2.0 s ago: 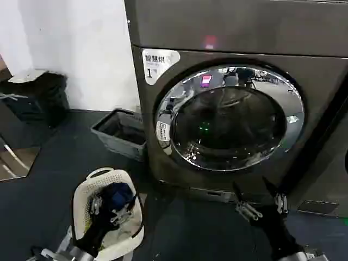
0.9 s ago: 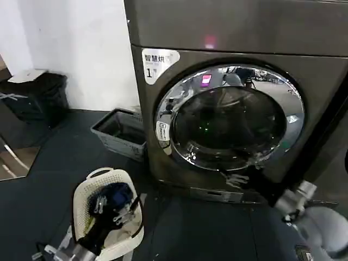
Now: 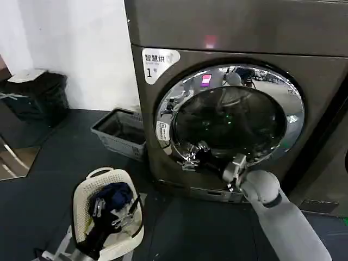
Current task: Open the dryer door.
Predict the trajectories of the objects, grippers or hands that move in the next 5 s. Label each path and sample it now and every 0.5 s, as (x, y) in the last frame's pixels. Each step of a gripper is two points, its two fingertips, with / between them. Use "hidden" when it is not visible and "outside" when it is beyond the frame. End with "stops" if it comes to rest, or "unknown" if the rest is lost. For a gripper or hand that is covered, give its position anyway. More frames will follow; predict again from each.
round chrome-rimmed glass dryer door: (229, 118) (229, 118) (229, 121) (230, 128) (232, 139) (236, 149) (239, 154) (244, 157) (263, 167) (282, 177) (304, 182)
left gripper: (107, 190)/(139, 196) (108, 191)/(140, 198) (106, 178)/(132, 192) (107, 167)/(128, 180) (111, 150)/(131, 160) (127, 144)/(143, 157) (150, 145)/(165, 161) (179, 151)/(191, 172) (206, 165)/(217, 189) (232, 178)/(243, 207) (264, 186)/(276, 218)
right gripper: (175, 160)/(188, 140) (164, 154)/(177, 135) (165, 171)/(174, 147) (168, 192)/(175, 162) (166, 211)/(176, 178) (186, 231)/(192, 193) (219, 225)/(225, 191) (254, 206)/(261, 180) outside outside outside

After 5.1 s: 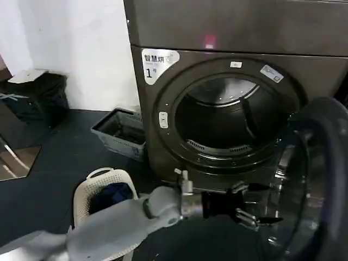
round chrome-rimmed glass dryer door: (308, 183) (327, 182) (332, 180) (336, 177) (339, 175) stops
left gripper: (270, 187)/(283, 220) (311, 192)/(328, 226) (315, 183)/(332, 215) (319, 174)/(336, 204) (321, 164)/(338, 194) (305, 157)/(324, 186) (256, 156)/(271, 184) (200, 163)/(211, 189) (148, 173)/(158, 196) (107, 188)/(116, 211) (86, 199)/(92, 223)

